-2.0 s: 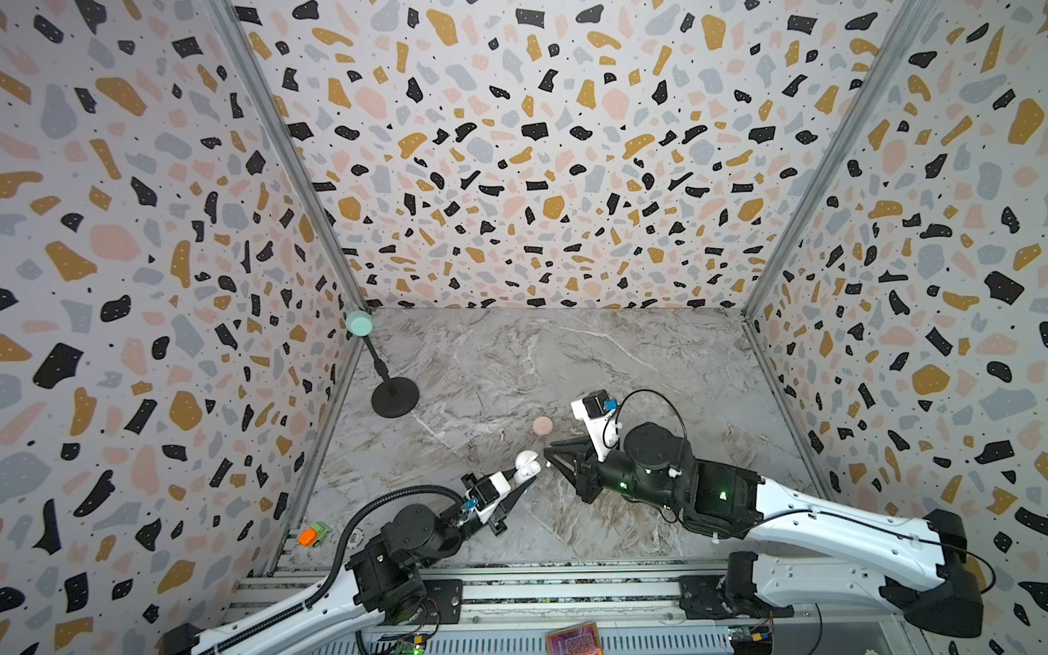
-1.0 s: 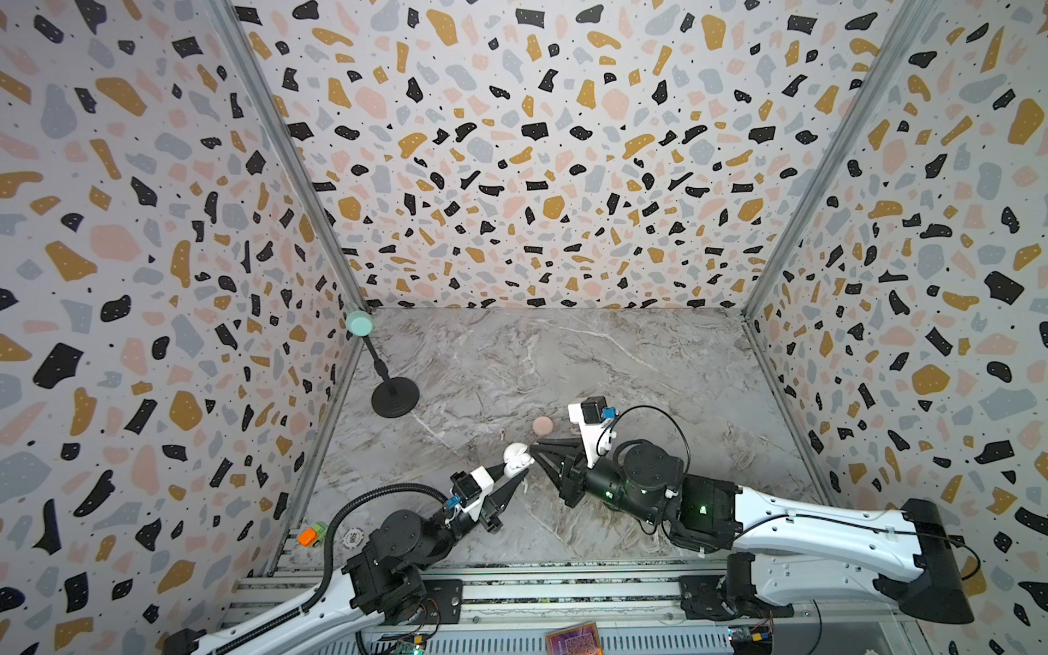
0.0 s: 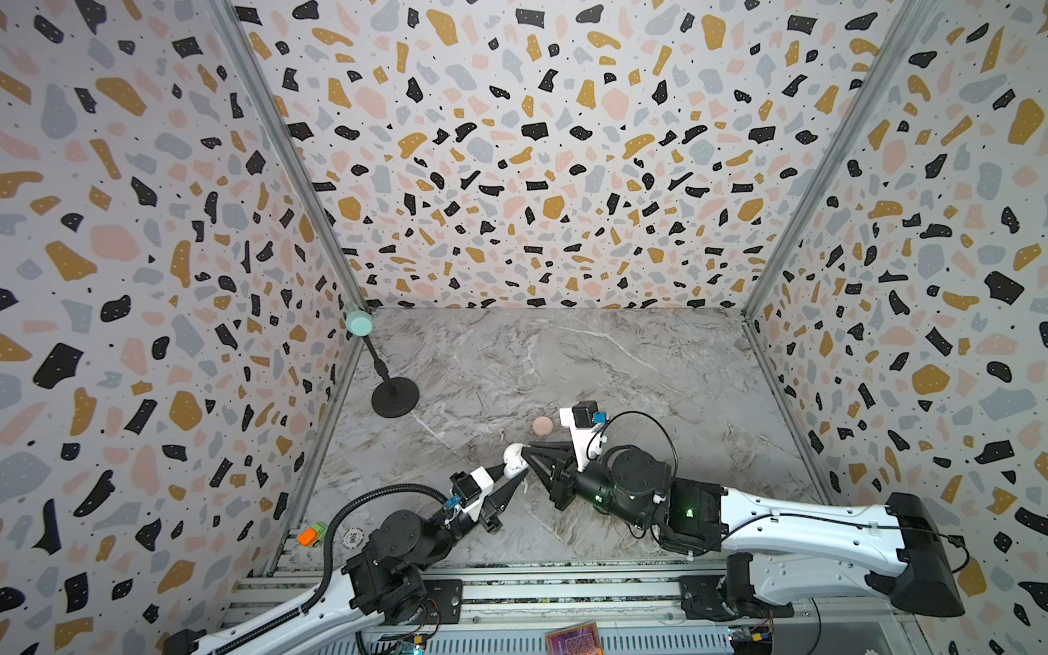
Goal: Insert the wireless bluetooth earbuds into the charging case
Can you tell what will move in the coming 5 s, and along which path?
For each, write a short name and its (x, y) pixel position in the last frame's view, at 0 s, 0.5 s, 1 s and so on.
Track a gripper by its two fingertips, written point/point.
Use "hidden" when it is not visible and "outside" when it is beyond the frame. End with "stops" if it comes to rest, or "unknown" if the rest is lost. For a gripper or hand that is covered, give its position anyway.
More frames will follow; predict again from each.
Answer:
robot's right gripper: (525, 446)/(530, 443) (522, 451)/(526, 447) (519, 453)/(527, 448) (520, 454)/(532, 446) (534, 451)/(563, 432) (582, 415)/(615, 412) (570, 446)/(602, 444) (547, 462)/(574, 459) (531, 474)/(545, 471) (526, 477)/(539, 475) (523, 479)/(535, 477)

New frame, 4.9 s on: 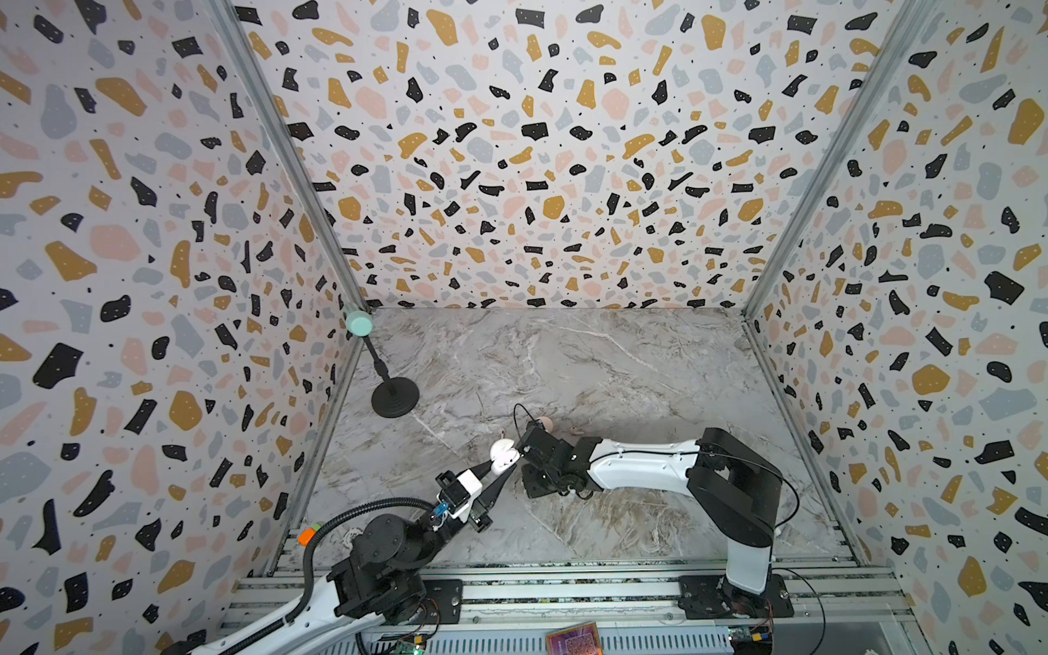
white charging case: (504, 454) (504, 454) (503, 454) (487, 447) (474, 439) stops
white earbud: (509, 455) (509, 455) (508, 455) (492, 449) (479, 439) stops
robot's left gripper: (508, 454)/(515, 463) (508, 455)/(516, 464) (508, 455)/(515, 464) (493, 448)/(501, 456) (479, 439)/(488, 446) stops
robot's right gripper: (524, 480)/(536, 477) (520, 479)/(532, 476) (518, 482)/(529, 479) (514, 482)/(525, 479) (513, 482)/(521, 481) (505, 476)/(512, 475) (507, 479)/(512, 477) (510, 478)/(513, 477) (513, 477)/(516, 476) (521, 477)/(524, 476) (524, 481)/(527, 480)

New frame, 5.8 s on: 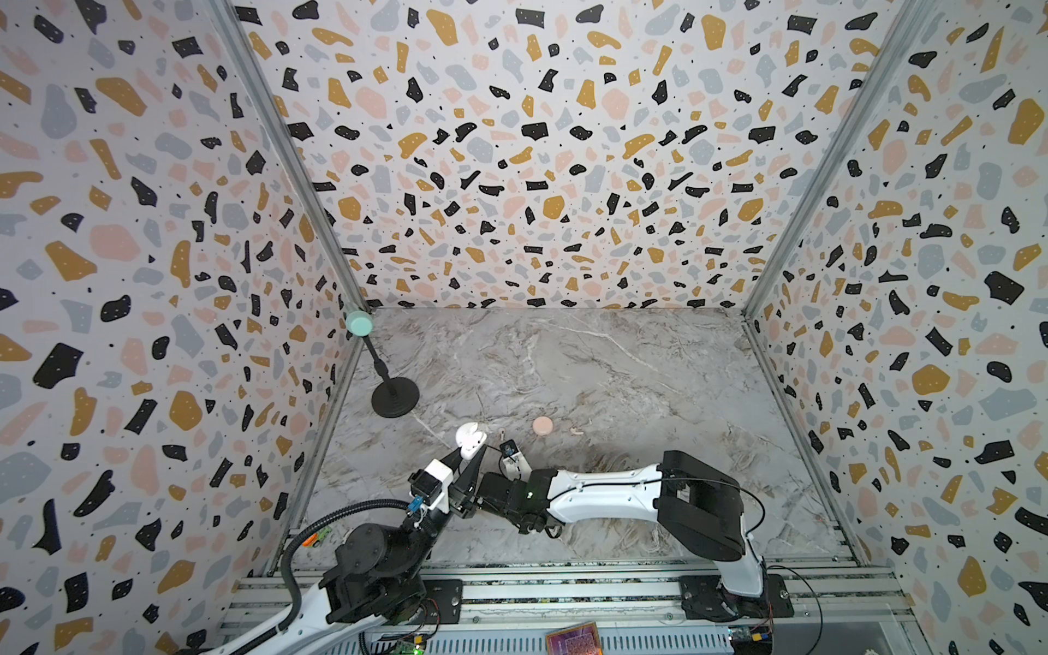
robot's right gripper: (523, 486)/(527, 485) (522, 489)/(525, 488) (518, 494)/(523, 491) (512, 498)/(518, 495) (509, 501)/(516, 497) (507, 501)/(514, 497) (521, 495)/(525, 493) (543, 486)/(547, 484) (548, 486)/(552, 485) (543, 491)/(546, 489) (535, 497)/(541, 493)

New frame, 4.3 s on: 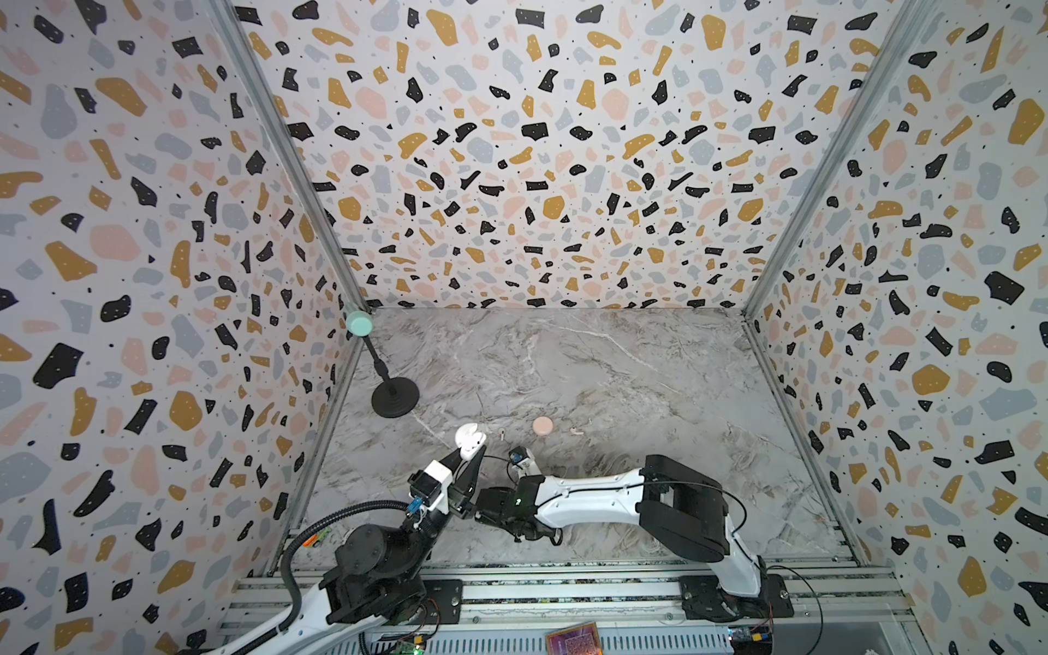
white charging case: (470, 437) (470, 437) (471, 439) (482, 447) (521, 472) (529, 485) stops
white earbud: (475, 437) (475, 437) (476, 439) (487, 448) (526, 475) (534, 488) stops
robot's left gripper: (475, 439)/(484, 445) (476, 439)/(485, 445) (477, 440)/(486, 446) (484, 445)/(493, 452) (526, 472)/(532, 482) (532, 483)/(537, 494) stops
robot's right gripper: (546, 488)/(549, 487) (540, 494)/(544, 492) (529, 500)/(537, 496) (520, 513)/(538, 500) (559, 490)/(583, 471) (589, 494)/(599, 476) (584, 493)/(593, 481) (558, 489)/(576, 479) (551, 486)/(568, 476) (541, 490)/(555, 481) (542, 489)/(554, 482)

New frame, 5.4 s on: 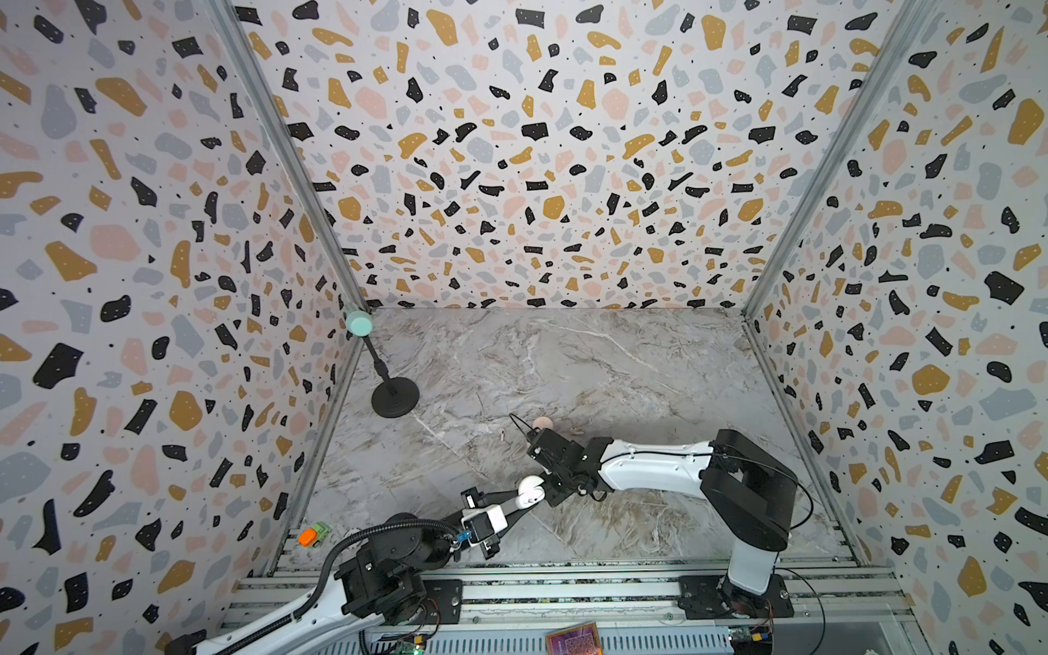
robot's right gripper: (541, 488)/(550, 482) (537, 484)/(546, 479) (538, 486)/(547, 481) (538, 489)/(549, 484) (539, 487)/(549, 483) (542, 488)/(550, 484) (543, 487)/(549, 485) (547, 489)/(553, 486) (552, 478)/(558, 476) (560, 466)/(565, 464) (565, 458)/(570, 456)

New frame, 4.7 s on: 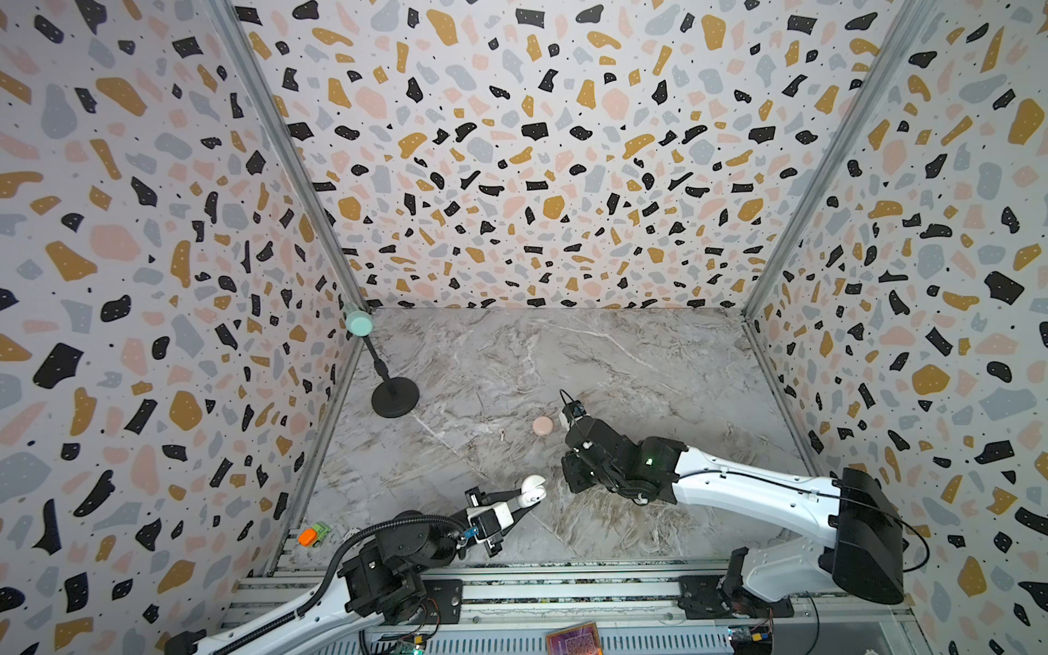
white charging case: (532, 490) (529, 483) (528, 478) (527, 473) (524, 469) (518, 467) stops
white earbud: (537, 493) (534, 486) (533, 481) (532, 476) (529, 470) (523, 468) (518, 468) hidden hidden hidden hidden
white earbud: hidden hidden hidden hidden (547, 455) (530, 458) (518, 465) hidden hidden hidden hidden
robot's left gripper: (534, 488)/(538, 499) (532, 483)/(537, 493) (529, 473)/(534, 483) (528, 472)/(534, 481) (527, 471)/(533, 479) (521, 468)/(528, 477) stops
robot's right gripper: (562, 461)/(568, 459) (568, 451)/(573, 449) (572, 441)/(578, 439) (564, 438)/(569, 436) (547, 449)/(552, 446) (531, 451)/(535, 447) (521, 455)/(525, 451) (512, 464)/(517, 460) stops

